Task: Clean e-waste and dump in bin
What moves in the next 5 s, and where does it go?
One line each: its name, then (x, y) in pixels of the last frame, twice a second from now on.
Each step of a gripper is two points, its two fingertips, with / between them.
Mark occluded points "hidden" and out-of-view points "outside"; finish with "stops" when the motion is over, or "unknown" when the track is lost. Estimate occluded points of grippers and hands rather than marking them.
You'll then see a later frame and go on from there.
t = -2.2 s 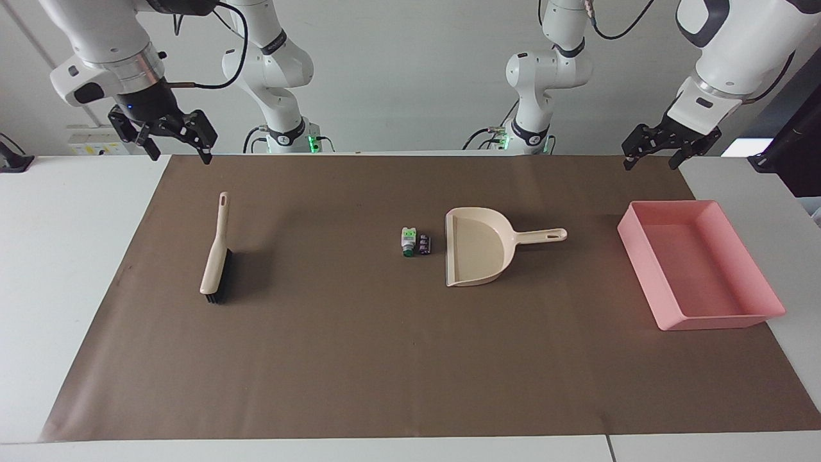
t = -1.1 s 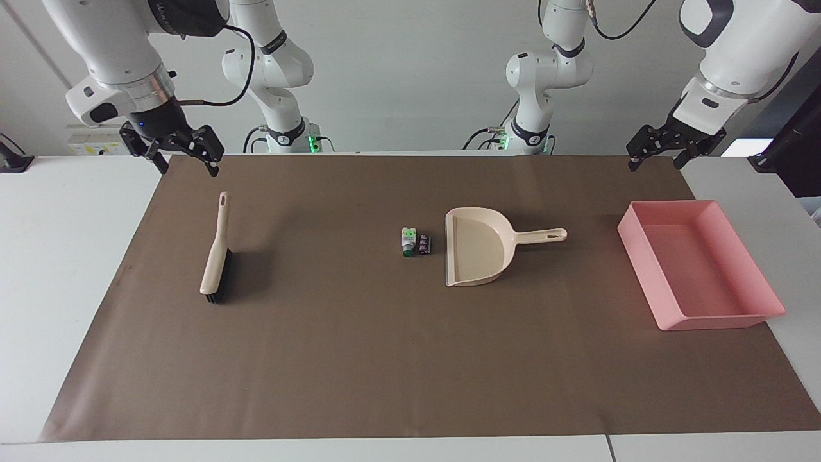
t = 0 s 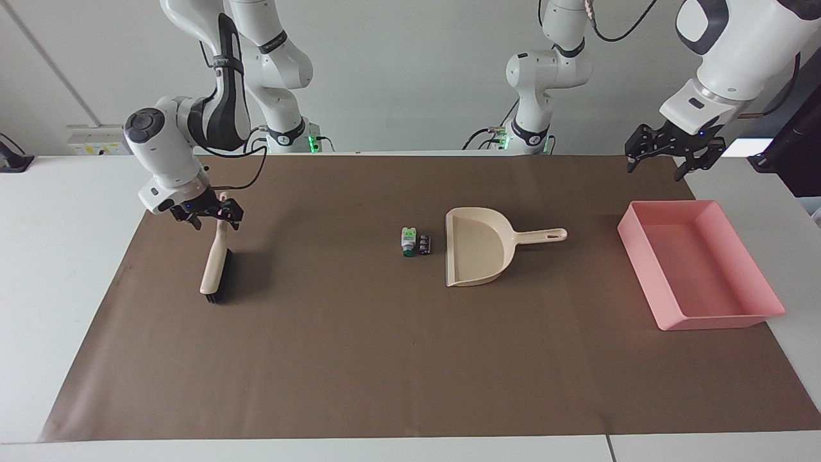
beige hand brush: (218, 253) (218, 253) (218, 252) (229, 247) (275, 235) (337, 218) (366, 214) (393, 215) (428, 218) (460, 217) (425, 204)
green and white push-button switch: (408, 241) (408, 241) (408, 241) (408, 241) (408, 241) (408, 241) (408, 241) (414, 241) (440, 243) (474, 247) (483, 248)
small black electronic part: (423, 244) (423, 244) (423, 244) (423, 244) (423, 244) (423, 244) (423, 244) (429, 245) (455, 251) (495, 260) (502, 264)
robot's left gripper: (634, 168)/(678, 175) (606, 187)/(643, 209) (559, 217)/(580, 243) (540, 229)/(552, 254) (525, 226)/(534, 250) (525, 234)/(529, 245) (530, 233)/(534, 243) (527, 232)/(530, 241) (524, 232)/(527, 242) (524, 235)/(526, 244) (528, 239)/(530, 249)
robot's right gripper: (200, 227)/(235, 228) (203, 228)/(237, 227) (217, 230)/(227, 230) (221, 223)/(230, 223) (279, 209)/(289, 210) (340, 193)/(349, 195) (366, 192)/(374, 194) (387, 195)/(396, 196) (429, 197)/(437, 197) (460, 199)/(469, 198) (432, 173)/(441, 172)

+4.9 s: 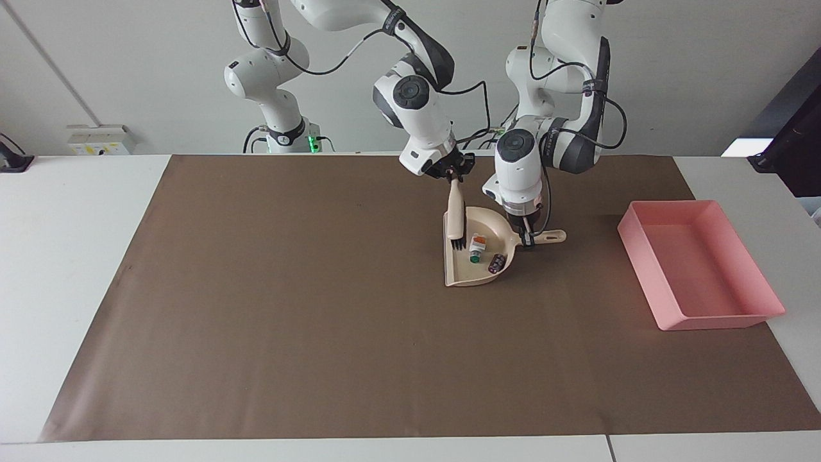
beige hand brush: (457, 205) (343, 202) (249, 219) (218, 240) (223, 248) stops
beige dustpan: (486, 245) (505, 245) (557, 239) (638, 229) (703, 225) (739, 232) (750, 243) (755, 245) (767, 242) (778, 236) (766, 230)
green and white push-button switch: (477, 248) (496, 250) (548, 243) (634, 232) (702, 229) (728, 236) (701, 246) (655, 243) stops
small black electronic part: (496, 263) (516, 266) (569, 262) (656, 252) (725, 244) (750, 247) (732, 254) hidden hidden (675, 290) (675, 290)
robot's left gripper: (526, 238)/(528, 248) (539, 241)/(542, 252) (602, 235)/(606, 246) (689, 221)/(696, 232) (749, 209)/(758, 220) (807, 201)/(818, 212) (809, 208)/(820, 219) (820, 205)/outside outside outside outside
robot's right gripper: (451, 181)/(460, 180) (354, 167)/(364, 167) (248, 189)/(258, 190) (218, 215)/(228, 215) (221, 223)/(231, 223) (223, 227)/(232, 226) (220, 227)/(239, 225) (205, 223)/(243, 220) (176, 201)/(223, 200) (153, 158)/(201, 165) (157, 162)/(204, 169)

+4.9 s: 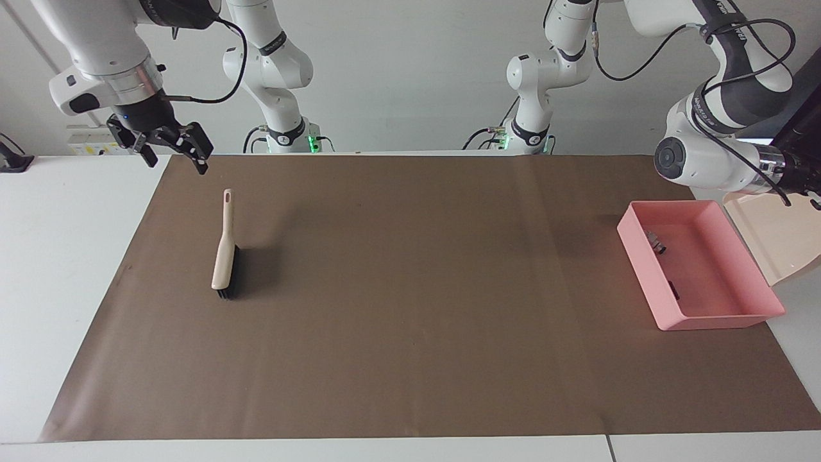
beige dustpan: (779, 231) (732, 226) (641, 233) (551, 237) (508, 241) (498, 244) stops
robot's left gripper: outside (802, 185)/(811, 197) (708, 212)/(714, 224) (588, 228)/(589, 240) (547, 237)/(548, 247) (540, 238)/(541, 249) (535, 237)/(537, 248) (535, 237)/(538, 247) (557, 217)/(577, 241) (588, 211)/(625, 224) (622, 200)/(663, 205)

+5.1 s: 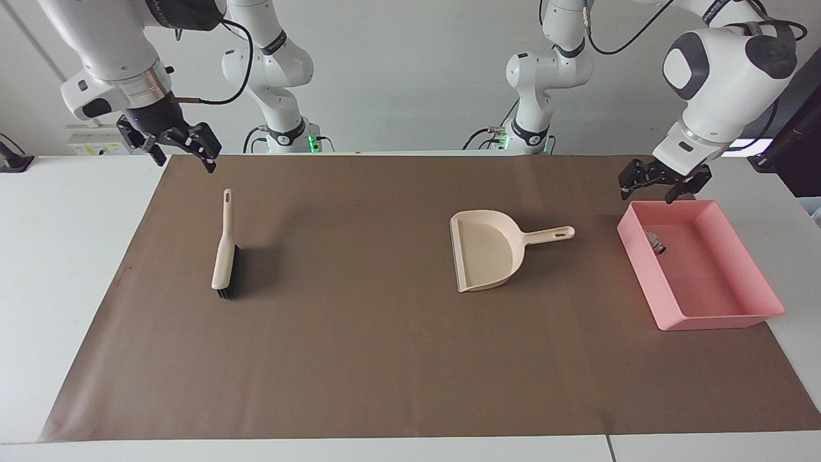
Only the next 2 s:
robot's left gripper: (628, 195)/(669, 198) (638, 174)/(679, 172) (634, 168)/(674, 165) stops

